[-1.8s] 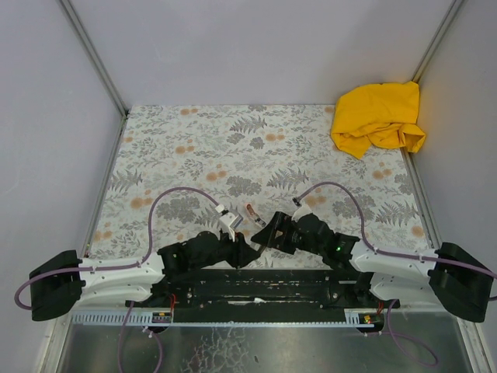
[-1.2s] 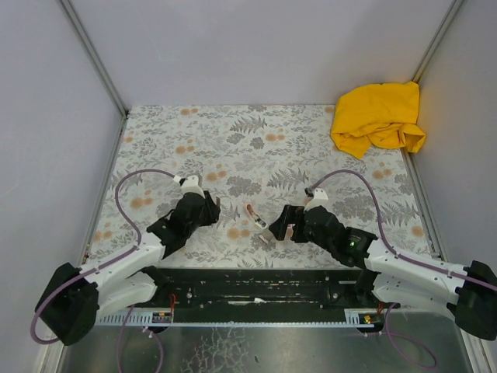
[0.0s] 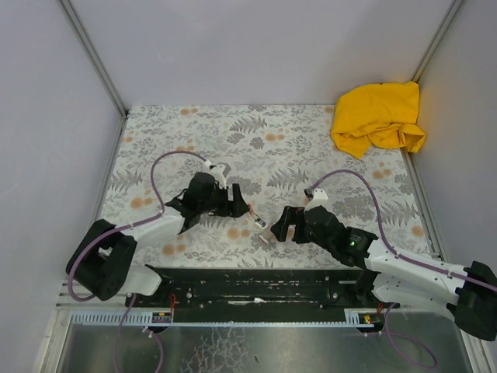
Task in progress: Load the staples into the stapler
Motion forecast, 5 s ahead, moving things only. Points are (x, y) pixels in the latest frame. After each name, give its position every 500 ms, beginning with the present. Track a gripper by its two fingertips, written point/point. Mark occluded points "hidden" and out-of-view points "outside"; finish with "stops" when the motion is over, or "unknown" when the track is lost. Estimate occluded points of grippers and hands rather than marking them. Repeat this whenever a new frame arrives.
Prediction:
pink mini stapler: (256, 216) (256, 216) (247, 220) (238, 221) (231, 221) hidden hidden hidden hidden hidden hidden
robot's left gripper: (233, 205)/(249, 207) (249, 207)/(253, 208) (239, 211)/(242, 211) (222, 214)/(226, 214) (221, 216)/(225, 216) (226, 219)/(237, 219) (231, 217)/(251, 222) (242, 220)/(257, 231) (243, 216)/(259, 227) (250, 212)/(265, 221) (245, 218)/(260, 225)
robot's right gripper: (272, 228)/(295, 227) (272, 229)/(295, 228) (259, 230)/(281, 227) (240, 225)/(256, 222) (233, 224)/(245, 222) (234, 221)/(244, 219) (250, 222)/(270, 217) (265, 219)/(287, 215) (270, 223)/(292, 219) stops

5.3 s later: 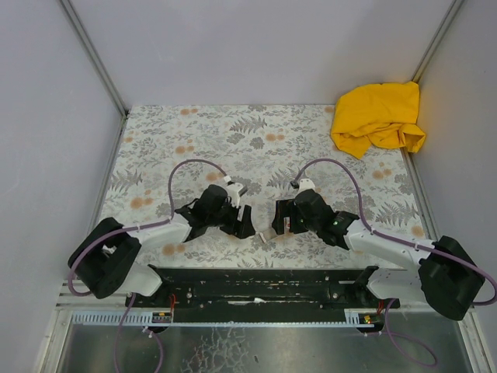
robot's left gripper: (241, 224)/(255, 231) (237, 233)/(251, 240) (240, 229)/(252, 236) (243, 232)/(252, 238) (243, 235)/(250, 239) (247, 241)/(252, 244) (257, 238)/(262, 241) (258, 236)/(262, 239) (256, 235)/(265, 240) (258, 238)/(261, 241) (257, 240)/(261, 243)
robot's right gripper: (273, 224)/(295, 220) (274, 225)/(296, 221) (274, 224)/(296, 221) (274, 224)/(296, 220) (273, 223)/(295, 219) (267, 224)/(287, 225) (255, 226)/(270, 232) (259, 230)/(261, 231) (259, 229)/(263, 231) (259, 227)/(263, 230) (252, 231)/(263, 235)

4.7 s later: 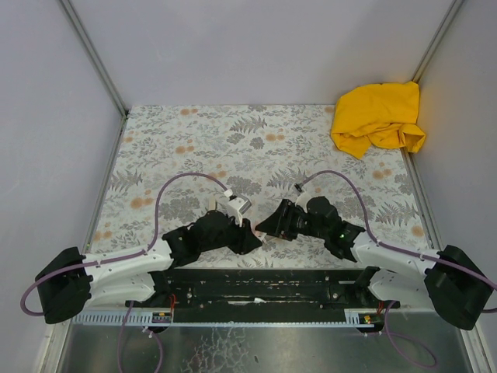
pink mini stapler: (256, 233) hidden hidden hidden hidden hidden hidden hidden hidden (233, 205) (233, 205)
robot's left gripper: (257, 239)/(262, 242) (257, 240)/(261, 243) (256, 241)/(260, 245) (254, 247)/(258, 251) (256, 247)/(259, 252) (258, 247)/(261, 253) (257, 246)/(260, 251) (228, 217)/(234, 218) (226, 211)/(236, 212) (222, 189)/(245, 191) (143, 192)/(164, 179)
robot's right gripper: (256, 228)/(263, 231) (257, 233)/(261, 234) (252, 232)/(266, 235) (255, 239)/(261, 240) (251, 241)/(265, 242) (258, 243)/(263, 243) (264, 233)/(283, 231) (290, 216)/(314, 216) (293, 220)/(317, 219) (294, 207)/(319, 206) (348, 188)/(373, 196)

